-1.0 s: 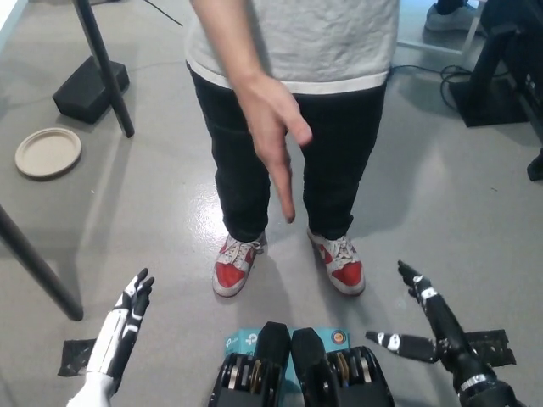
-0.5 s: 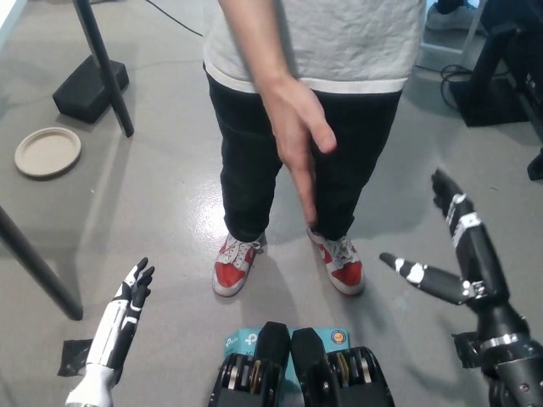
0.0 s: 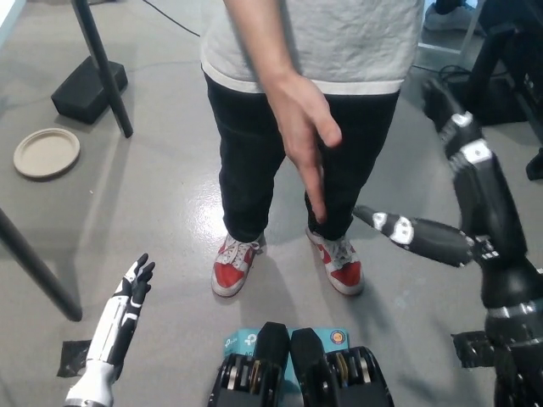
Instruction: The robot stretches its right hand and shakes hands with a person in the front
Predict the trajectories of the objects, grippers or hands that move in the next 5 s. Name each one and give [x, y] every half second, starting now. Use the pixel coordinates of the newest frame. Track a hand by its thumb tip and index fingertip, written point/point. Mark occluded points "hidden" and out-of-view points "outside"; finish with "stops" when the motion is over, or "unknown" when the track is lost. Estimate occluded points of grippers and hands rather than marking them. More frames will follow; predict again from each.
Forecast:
left robot hand: [142, 276]/[145, 254] [141, 275]/[144, 252] [140, 275]/[144, 246] [140, 276]/[144, 247] [140, 278]/[144, 249] [141, 279]/[145, 252] [142, 280]/[145, 253] [143, 283]/[146, 254] [145, 290]/[146, 260] [148, 296]/[149, 266] [149, 293]/[150, 263]
right robot hand: [355, 210]/[428, 81] [280, 156]/[319, 36] [271, 131]/[302, 43] [272, 84]/[304, 27] [277, 38]/[316, 1] [269, 65]/[296, 7] [260, 110]/[285, 41] [250, 100]/[302, 11] [252, 132]/[279, 40] [263, 160]/[295, 103] [296, 196]/[332, 122]
human hand: [335, 141]/[322, 220] [338, 119]/[372, 197] [385, 95]/[388, 131] [379, 87]/[378, 111] [393, 75]/[388, 85] [387, 98]/[377, 86] [369, 103]/[373, 115] [404, 85]/[385, 70] [383, 96]/[380, 107] [358, 116]/[361, 134] [353, 119]/[362, 170]

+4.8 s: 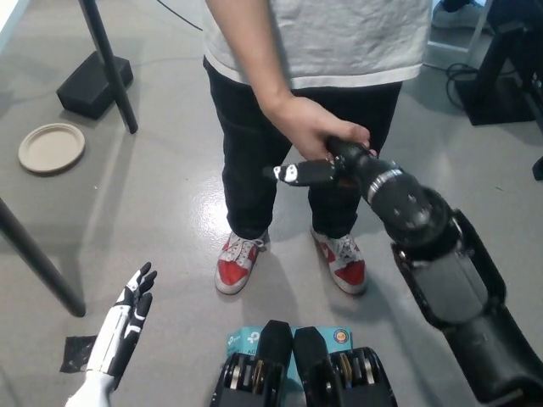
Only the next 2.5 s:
left robot hand: [148, 294]/[149, 264] [150, 292]/[150, 262] [148, 294]/[149, 264] [146, 291]/[148, 260] [144, 287]/[147, 258] [143, 284]/[147, 256]
right robot hand: [264, 172]/[299, 114] [343, 233]/[381, 134] [387, 293]/[431, 213] [395, 309]/[442, 242] [387, 310]/[432, 241] [380, 310]/[424, 239]
human hand: [368, 136]/[373, 155] [330, 94]/[345, 191] [229, 109]/[223, 160] [91, 96]/[73, 113] outside outside

